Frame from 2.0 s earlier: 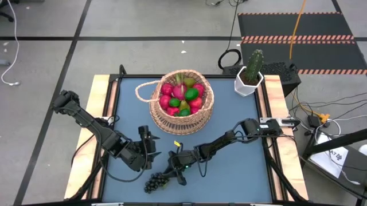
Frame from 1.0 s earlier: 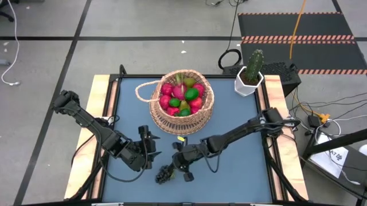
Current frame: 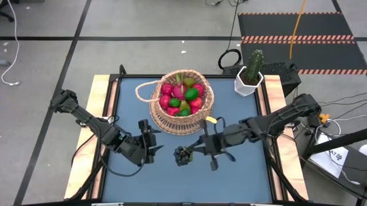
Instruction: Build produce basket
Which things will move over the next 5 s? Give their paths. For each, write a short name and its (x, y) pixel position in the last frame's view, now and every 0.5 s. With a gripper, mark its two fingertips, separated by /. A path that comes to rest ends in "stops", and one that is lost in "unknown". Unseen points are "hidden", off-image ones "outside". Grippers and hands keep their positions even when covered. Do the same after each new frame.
bunch of dark grapes: (183, 156) (196, 145) (204, 145) (210, 152) (215, 158) (217, 159) (217, 157) (215, 154) (212, 148) (209, 129) (210, 107)
robot's right gripper: (186, 149)/(186, 149) (200, 136)/(200, 136) (210, 129)/(210, 129) (211, 132)/(211, 132) (220, 152)/(220, 152) (223, 155)/(223, 155) (222, 155)/(222, 155) (220, 151)/(220, 151) (214, 139)/(214, 139) (210, 127)/(210, 127) (209, 92)/(209, 92)

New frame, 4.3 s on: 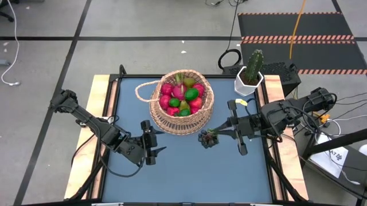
bunch of dark grapes: (208, 138) (209, 116) (210, 94) (212, 73) (198, 76) (180, 80) (185, 77) (188, 88) (189, 95) (189, 97) (191, 100)
robot's right gripper: (212, 132)/(212, 132) (207, 111)/(207, 111) (215, 72)/(215, 72) (219, 65)/(219, 65) (208, 73)/(208, 73) (182, 69)/(182, 69) (183, 67)/(183, 67) (187, 77)/(187, 77) (189, 84)/(189, 84) (190, 88)/(191, 86) (188, 90)/(191, 82)

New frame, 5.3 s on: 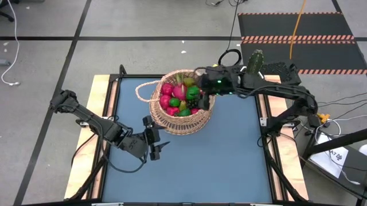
robot's left gripper: (167, 128)/(170, 141) (158, 116)/(164, 128) (144, 108)/(150, 120) (148, 119)/(153, 129) (152, 134)/(152, 134) (150, 139)/(150, 139) (151, 139)/(151, 140) (148, 135)/(148, 136) (145, 133)/(145, 133) (144, 125)/(144, 125) (143, 124)/(143, 124)
robot's right gripper: (190, 94)/(192, 85) (208, 94)/(209, 84) (228, 115)/(227, 104) (231, 129)/(229, 122) (225, 133)/(225, 133) (226, 139)/(226, 139) (228, 140)/(228, 140) (230, 139)/(230, 139) (231, 138)/(231, 138) stops

